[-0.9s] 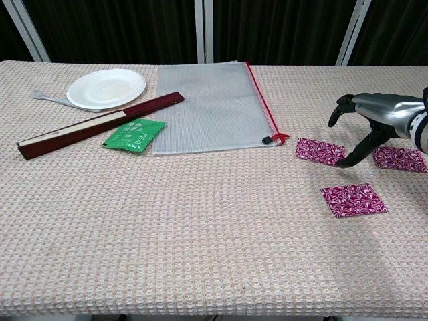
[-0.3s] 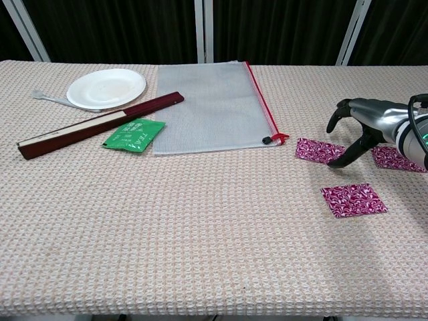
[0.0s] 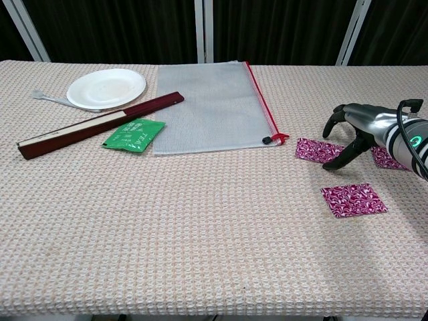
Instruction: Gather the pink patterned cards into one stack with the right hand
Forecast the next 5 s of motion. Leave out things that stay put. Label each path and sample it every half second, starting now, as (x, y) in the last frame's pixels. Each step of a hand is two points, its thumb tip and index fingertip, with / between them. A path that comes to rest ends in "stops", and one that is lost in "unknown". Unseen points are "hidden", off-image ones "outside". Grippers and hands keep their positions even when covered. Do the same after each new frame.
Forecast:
pink patterned card: (320, 152) (320, 151) (330, 138) (376, 135) (401, 154) (401, 155) (401, 158) (401, 160) (401, 160) hidden (401, 160)
pink patterned card: (354, 200) (354, 200) (354, 200) (354, 200) (354, 200) (354, 200) (354, 200) (354, 200) (354, 200) (354, 200) (363, 194)
silver and black robot hand: (323, 167)/(324, 137) (319, 165)/(322, 140) (332, 152)/(332, 129) (387, 148)/(375, 124) (411, 167)/(399, 142) (409, 170)/(395, 142) (401, 173)/(381, 141) (386, 193)/(361, 156) (367, 220)/(340, 181) (361, 219)/(338, 183) (368, 207)/(354, 179)

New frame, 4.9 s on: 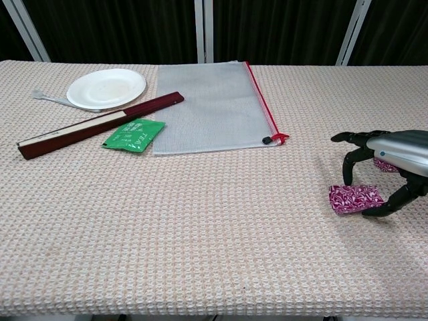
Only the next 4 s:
pink patterned card: (356, 199) (387, 170) (404, 153) (400, 153) (397, 158) (397, 158) (398, 160) (401, 162) (401, 162)
silver and black robot hand: (362, 213)/(348, 185) (390, 184)/(381, 159) (404, 166)/(399, 143) (400, 166)/(394, 142) (402, 171)/(390, 141) (400, 173)/(387, 142) (393, 173)/(382, 146) (395, 173)/(384, 142) (400, 170)/(381, 116)

